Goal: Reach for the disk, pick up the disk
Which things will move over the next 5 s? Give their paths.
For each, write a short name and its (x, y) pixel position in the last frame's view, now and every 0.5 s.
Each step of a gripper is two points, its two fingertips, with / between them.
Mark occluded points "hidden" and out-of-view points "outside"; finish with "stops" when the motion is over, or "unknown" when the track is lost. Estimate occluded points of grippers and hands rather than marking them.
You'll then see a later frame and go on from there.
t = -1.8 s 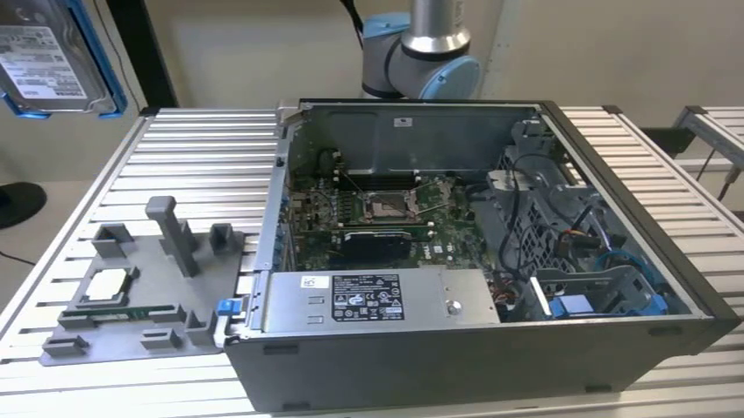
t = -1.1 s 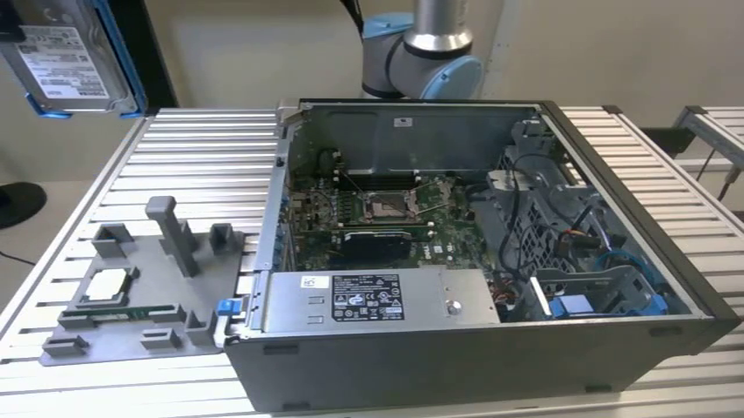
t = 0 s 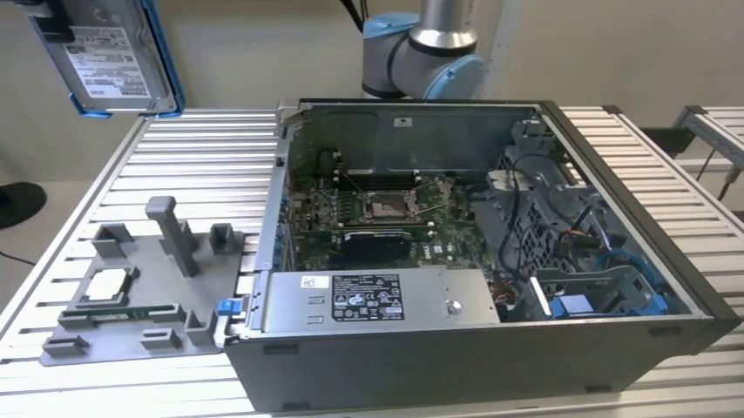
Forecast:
hard drive in blue caddy: (107, 41) (127, 41) (148, 41) (171, 41) (194, 41) (216, 41) (236, 41) (253, 41) (269, 41) (286, 41) (303, 41)
gripper: (74, 38)/(74, 38) (93, 38)/(93, 38) (115, 38)/(115, 38) (139, 38)/(139, 38) (164, 38)/(164, 38) (187, 38)/(187, 38) (209, 38)/(209, 38) (226, 38)/(226, 38) (243, 38)/(243, 38) (260, 38)/(260, 38) (278, 38)/(278, 38)

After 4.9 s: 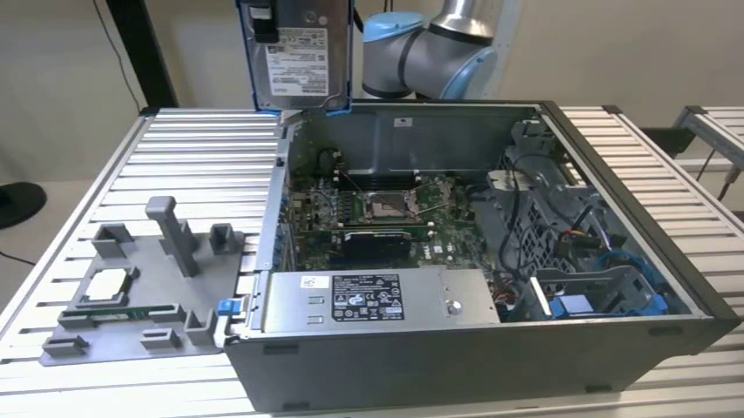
hard drive in blue caddy: (300, 41) (315, 41) (333, 41) (355, 41) (377, 41) (398, 41) (417, 41) (436, 41) (455, 41) (474, 41) (492, 41)
gripper: (274, 38)/(274, 38) (292, 38)/(292, 38) (311, 38)/(311, 38) (333, 38)/(333, 38) (355, 39)/(355, 39) (375, 39)/(375, 39) (395, 39)/(395, 39) (415, 39)/(415, 39) (434, 39)/(434, 39) (451, 39)/(451, 39) (469, 39)/(469, 39)

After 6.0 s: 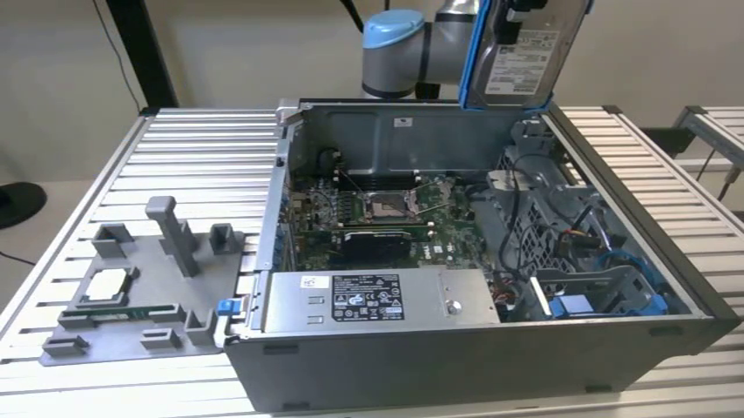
hard drive in blue caddy: (527, 41) (541, 41) (555, 41) (568, 41) (570, 41) (574, 42) (579, 45) (587, 51) (595, 56) (603, 62) (611, 67)
gripper: (504, 40)/(504, 40) (520, 40)/(520, 40) (536, 40)/(536, 40) (546, 40)/(546, 40) (547, 40)/(547, 40) (550, 42)/(550, 42) (555, 46)/(555, 46) (561, 51)/(561, 51) (567, 56)/(567, 56) (575, 63)/(575, 63) (581, 68)/(581, 68)

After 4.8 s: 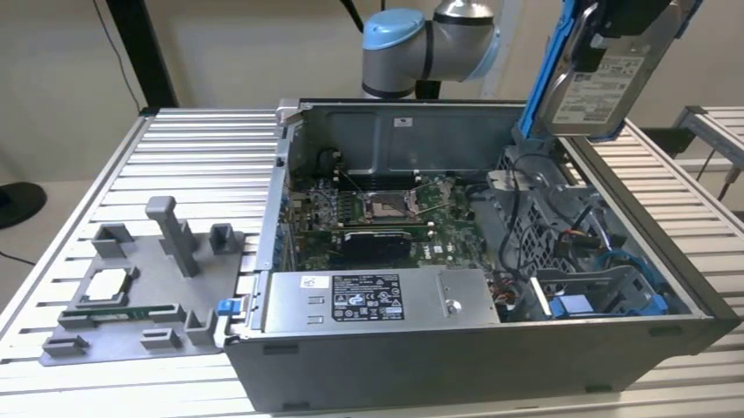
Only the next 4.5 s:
hard drive in blue caddy: (608, 65) (616, 71) (623, 76) (632, 82) (641, 90) (653, 101) (665, 114) (678, 126) (690, 138) (697, 145)
gripper: (579, 66)/(579, 66) (585, 71)/(585, 71) (591, 76)/(591, 76) (598, 82)/(598, 82) (607, 90)/(607, 90) (618, 101)/(618, 101) (631, 113)/(631, 113) (646, 127)/(646, 127) (656, 139)/(656, 139) (662, 146)/(662, 146)

